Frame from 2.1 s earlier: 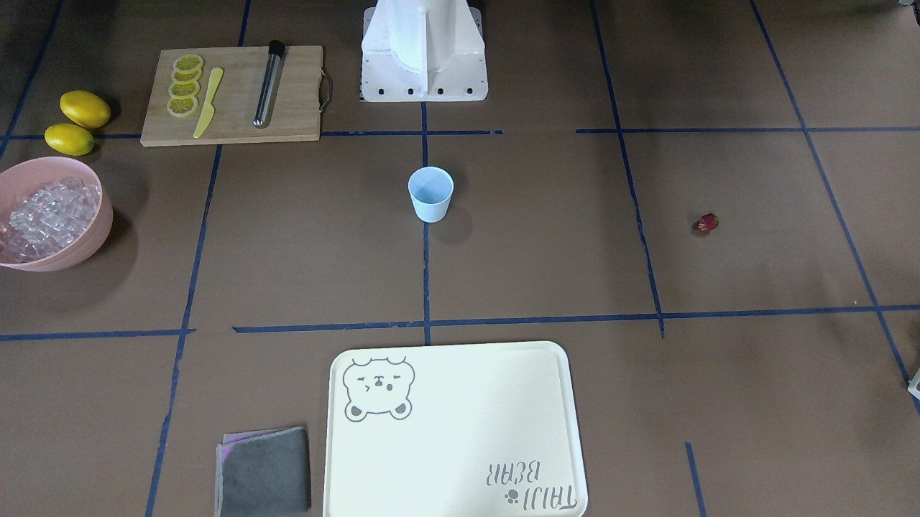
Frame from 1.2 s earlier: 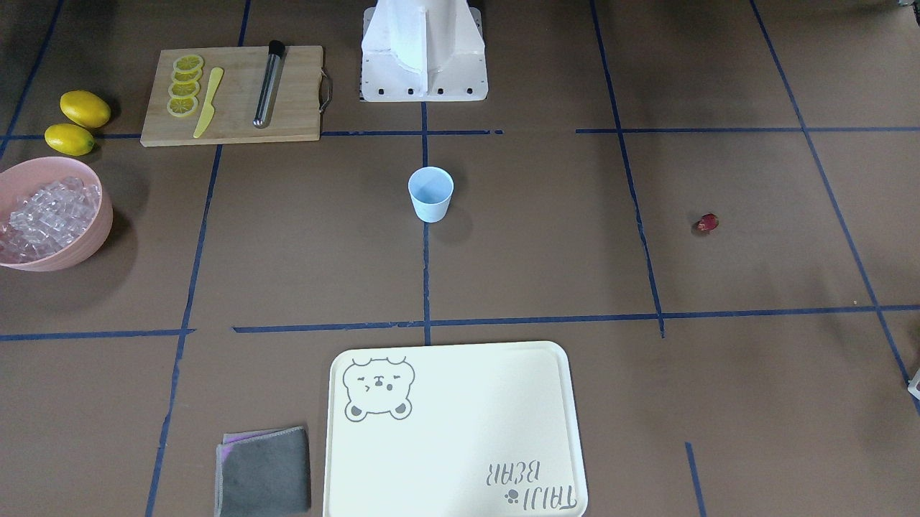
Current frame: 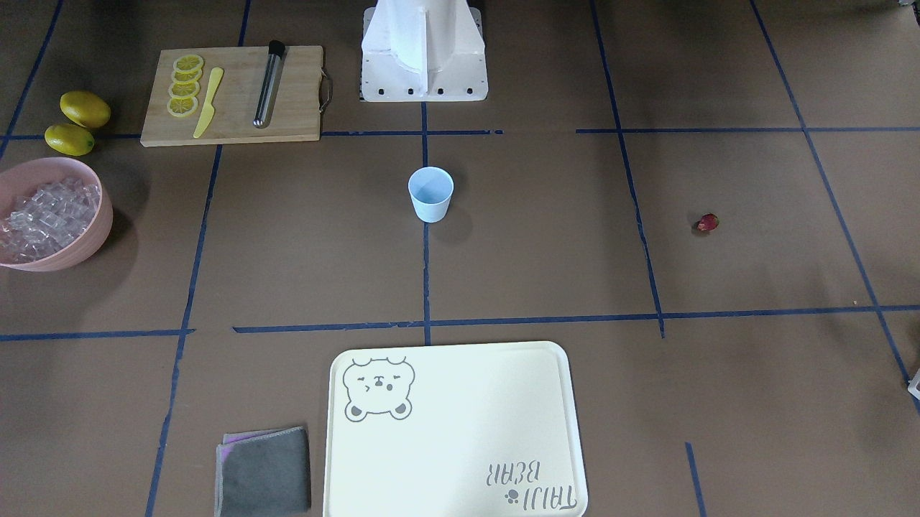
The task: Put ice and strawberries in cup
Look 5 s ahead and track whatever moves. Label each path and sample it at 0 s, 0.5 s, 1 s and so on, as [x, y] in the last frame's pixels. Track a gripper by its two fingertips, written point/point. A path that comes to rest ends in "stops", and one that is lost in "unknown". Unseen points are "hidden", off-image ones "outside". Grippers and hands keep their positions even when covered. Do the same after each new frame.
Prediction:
clear ice cube: [32, 220] [32, 220] [32, 220] [31, 219] [28, 218] [26, 216] [66, 210] [153, 199] [236, 190] [308, 184] [381, 179]
left gripper: outside [59, 214]/[1, 231] [65, 210]/[14, 235] [68, 207]/[24, 237] [55, 209]/[20, 231] [43, 210]/[16, 224] [77, 206]/[56, 215] [162, 195]/[144, 202] [245, 186]/[227, 191] [318, 181]/[296, 185] [390, 177]/[366, 180]

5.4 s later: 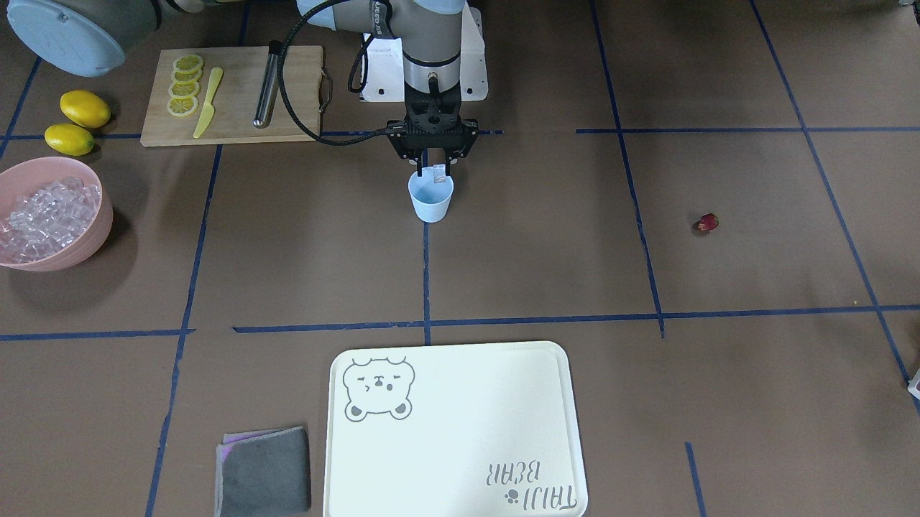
clear ice cube: [437, 175] [433, 189] [430, 198] stops
left gripper: [447, 174]/[420, 175] [447, 172]/[401, 175] [416, 171]/[356, 176] [326, 170]/[261, 177] [236, 170]/[166, 179] [151, 175]/[81, 183] [80, 192]/[21, 196] [45, 205]/[0, 208] [42, 211]/[0, 213] stops

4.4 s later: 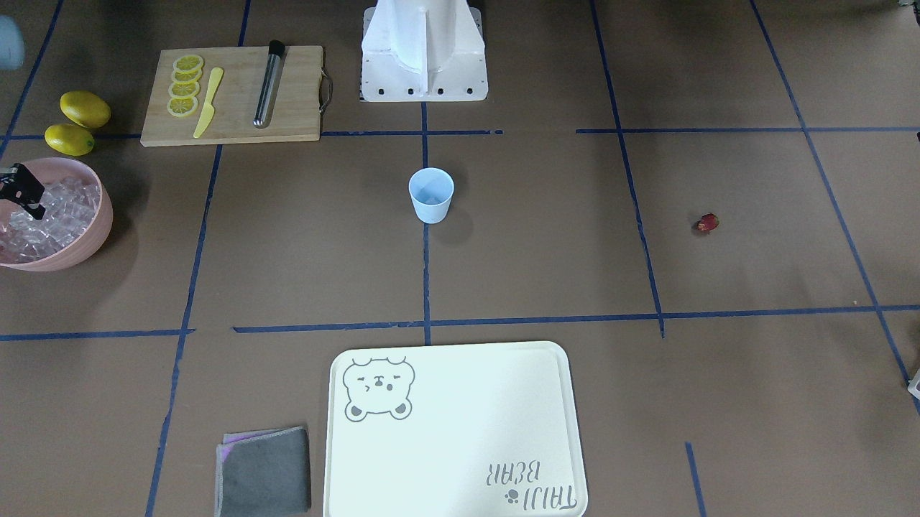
clear ice cube: [19, 220] [19, 220] [19, 220] [18, 220] [16, 220] [83, 221] [161, 222] [240, 220] [336, 193] [419, 169] [425, 186]
left gripper: [40, 217]/[0, 218] [41, 216]/[0, 217] [41, 215]/[0, 216] [38, 215]/[1, 216] [30, 217]/[4, 218] [95, 217]/[72, 220] [172, 218]/[151, 221] [250, 216]/[232, 220] [345, 190]/[327, 192] [428, 168]/[411, 168] [444, 163]/[400, 164]

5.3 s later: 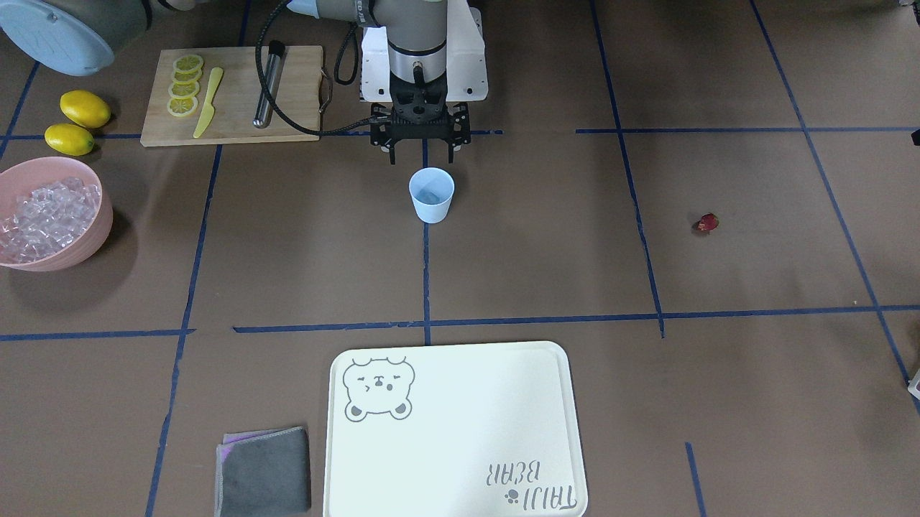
left gripper: [451, 161]/[392, 162] [360, 173]/[295, 181] [269, 181]/[198, 194] [111, 174]/[38, 194] [79, 182]/[14, 195] [55, 190]/[0, 197] [59, 188]/[0, 201] [61, 185]/[10, 196] [53, 188]/[25, 194] [52, 187]/[32, 191] [69, 190]/[48, 195]

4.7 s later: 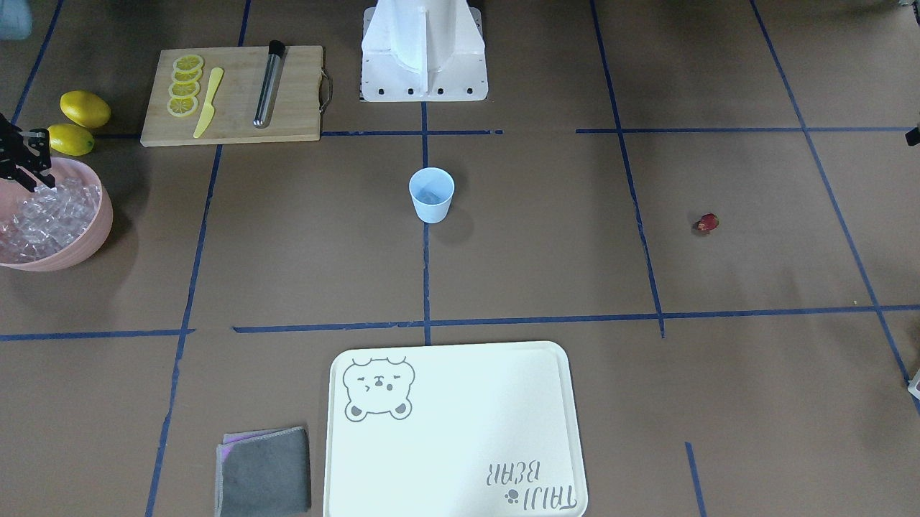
clear ice cube: [43, 190] [68, 198] [164, 195] [305, 184] [403, 175] [430, 175] [434, 188] [437, 197] stops
left gripper: [53, 185]/[33, 190] [79, 194]/[58, 198] [175, 190]/[154, 194] [314, 179]/[295, 182] [412, 170]/[393, 173] [440, 165]/[416, 167] [451, 162]/[405, 164] [406, 174]/[343, 181] [268, 215]/[195, 230] [190, 238]/[111, 258] outside

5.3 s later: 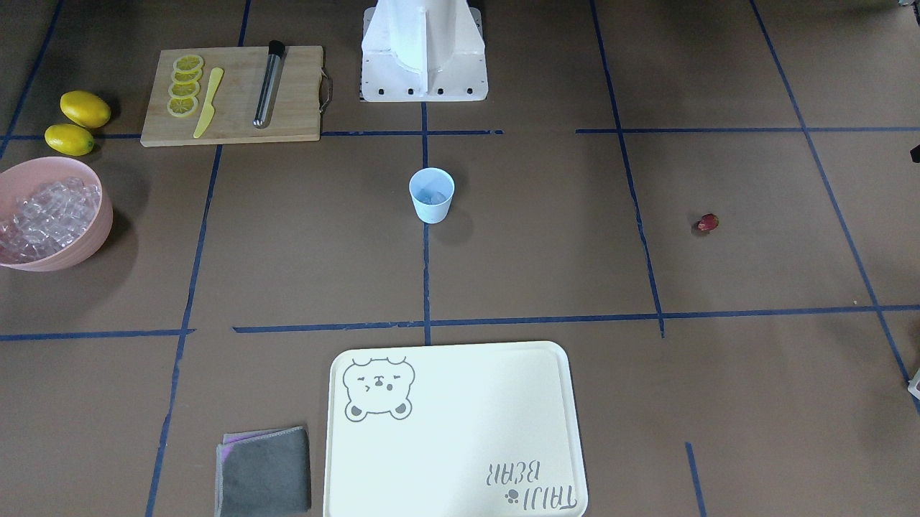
red strawberry: [706, 223] [706, 223] [706, 223] [706, 223] [706, 223] [706, 223] [706, 223] [707, 224] [702, 219] [683, 201] [670, 188]
right gripper: [914, 159]/[919, 165] [895, 167]/[919, 173] [875, 175]/[919, 181] [809, 189]/[859, 195] [735, 203]/[786, 210] [704, 207]/[752, 212] [702, 215]/[740, 218] [700, 222]/[728, 224] [693, 222]/[714, 224] [673, 205]/[694, 207] [660, 194]/[681, 195]

